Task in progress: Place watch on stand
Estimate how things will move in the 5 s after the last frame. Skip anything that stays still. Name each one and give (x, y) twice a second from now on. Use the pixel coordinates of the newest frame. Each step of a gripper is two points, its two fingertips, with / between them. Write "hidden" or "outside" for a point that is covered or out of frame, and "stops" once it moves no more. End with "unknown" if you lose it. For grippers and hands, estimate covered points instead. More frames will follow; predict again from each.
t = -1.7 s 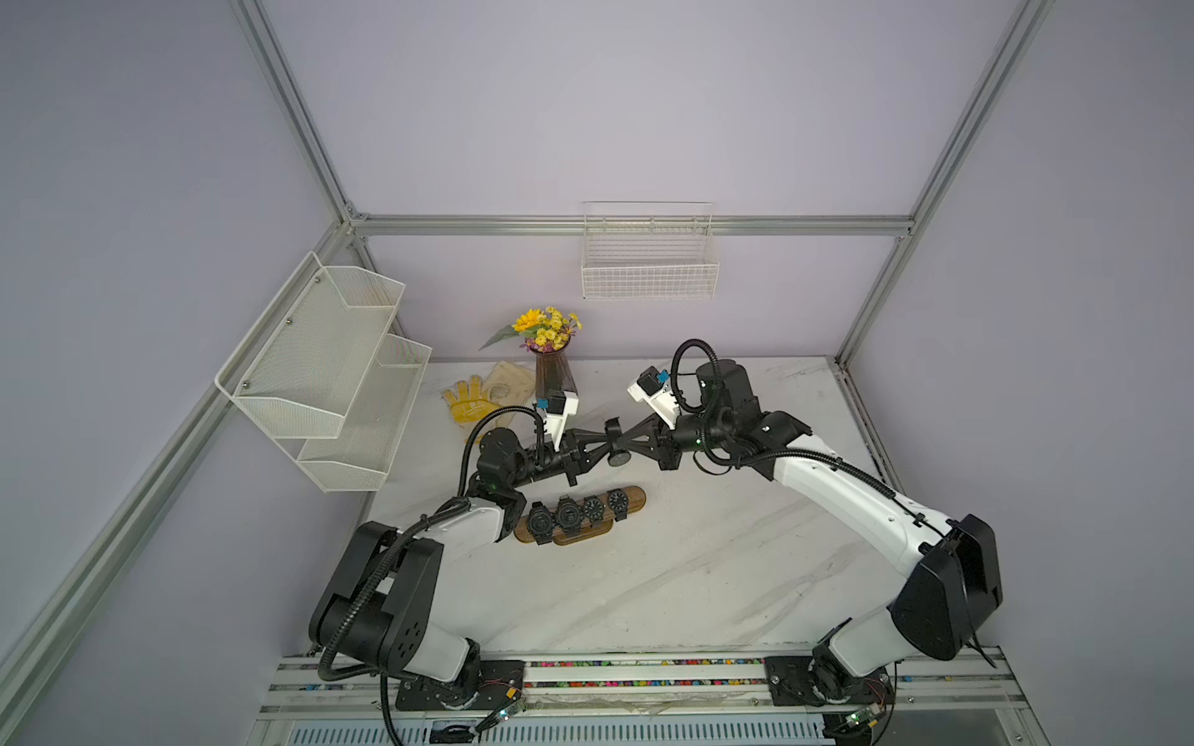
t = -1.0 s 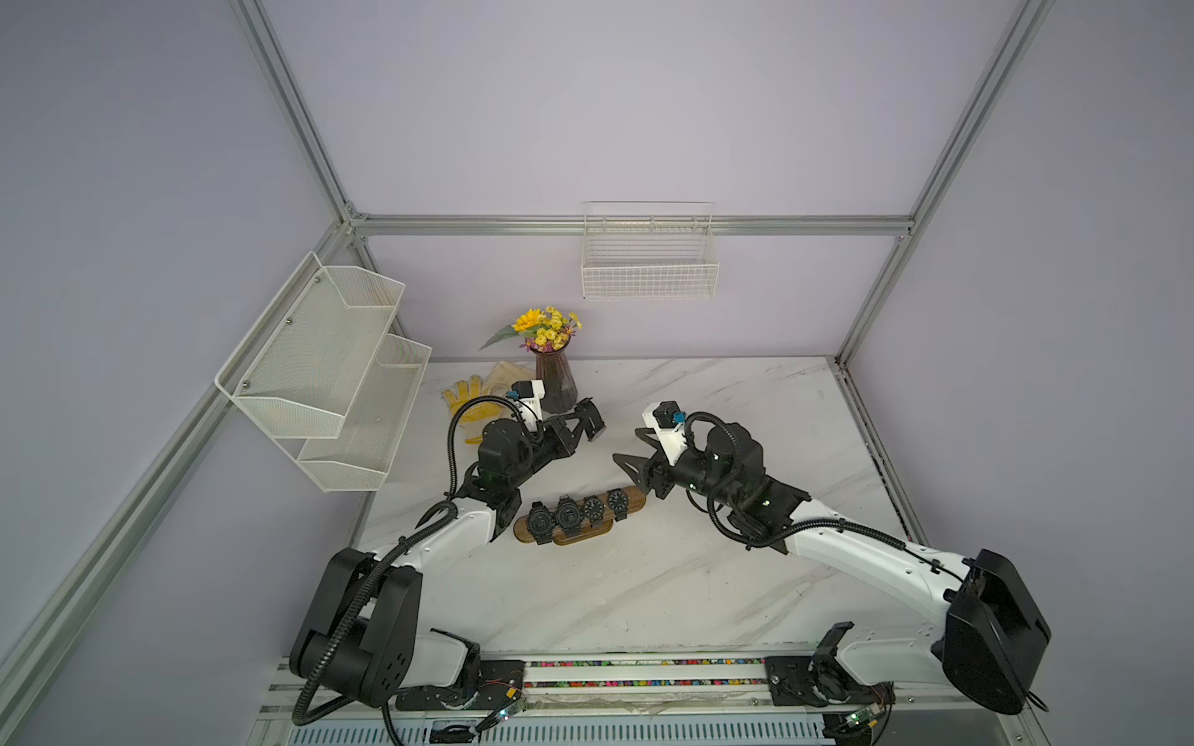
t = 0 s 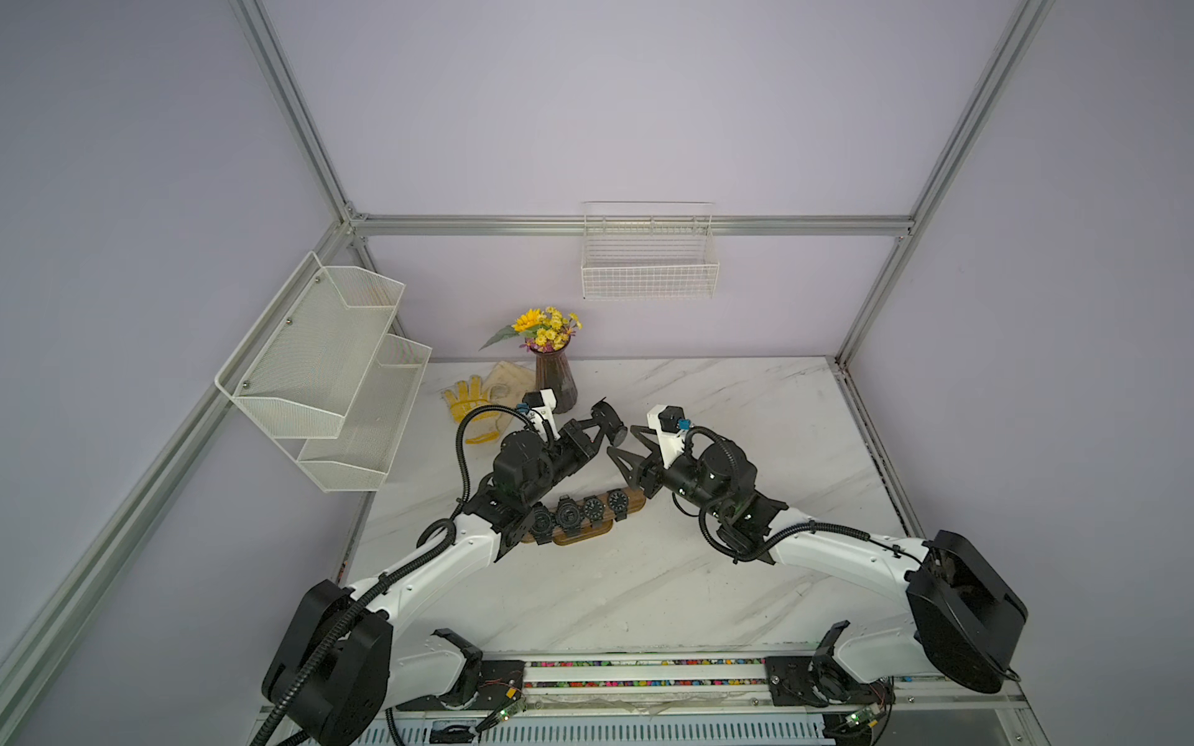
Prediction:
black wristwatch: (608, 421) (608, 423) (608, 425) (608, 426) (609, 430) (623, 441) (645, 474) (651, 487) (643, 493) (636, 497) (632, 499)
robot's left gripper: (605, 420)/(606, 419) (608, 425)/(609, 424) (608, 427)/(609, 427) (608, 428)/(609, 427) (596, 437)/(607, 427) (550, 448)/(586, 435) (512, 442)/(555, 431) (508, 441)/(551, 432) (505, 441)/(549, 431) stops
robot's right gripper: (608, 451)/(629, 431) (607, 450)/(627, 431) (607, 448)/(626, 431) (607, 449)/(622, 434) (607, 445)/(622, 431) (624, 441)/(640, 428) (646, 480)/(663, 469) (649, 491)/(665, 480) (642, 498)/(658, 487) (631, 499)/(647, 487) (625, 501)/(640, 489)

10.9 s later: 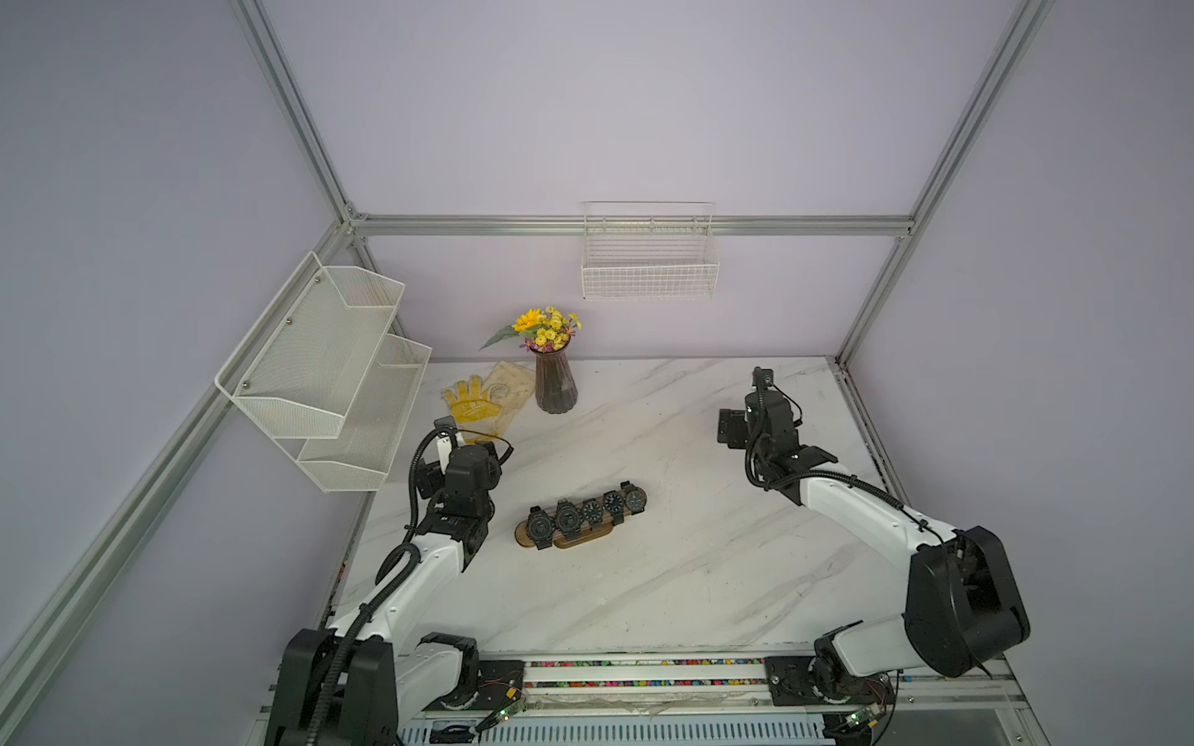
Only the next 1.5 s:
robot's left gripper: (424, 459)/(476, 443) (457, 466)/(504, 464) stops
robot's right gripper: (726, 412)/(769, 414) (750, 446)/(794, 451) stops

